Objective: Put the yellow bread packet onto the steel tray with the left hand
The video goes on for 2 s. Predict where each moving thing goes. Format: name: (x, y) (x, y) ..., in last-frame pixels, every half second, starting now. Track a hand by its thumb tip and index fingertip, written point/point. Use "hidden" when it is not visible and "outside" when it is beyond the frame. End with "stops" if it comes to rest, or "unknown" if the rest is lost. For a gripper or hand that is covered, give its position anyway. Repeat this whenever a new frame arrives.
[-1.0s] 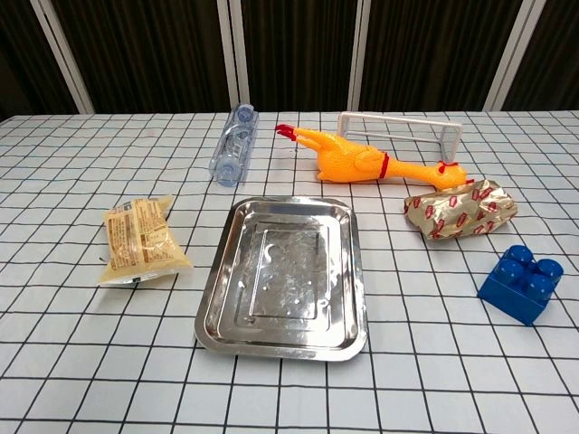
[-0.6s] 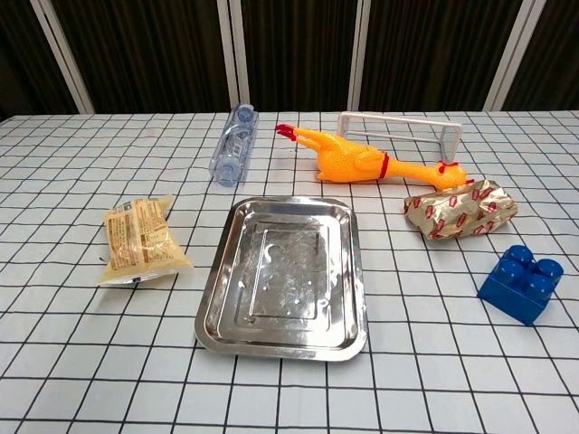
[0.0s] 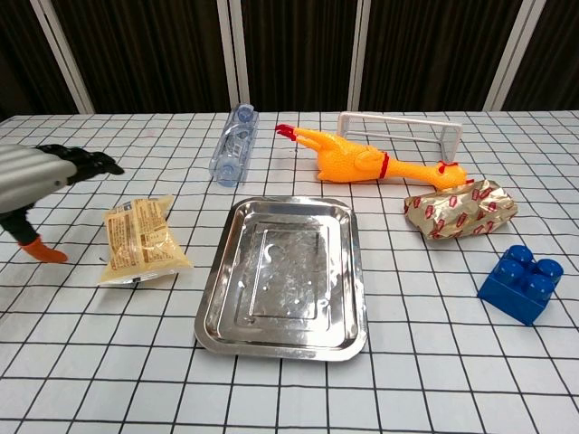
yellow bread packet: (142, 241) (160, 234) (160, 227) (262, 230) (305, 239)
left robot hand: (65, 259)/(122, 172) (135, 257)/(194, 186) (150, 249)/(182, 199) (252, 249)/(285, 199) (297, 265)/(348, 188)

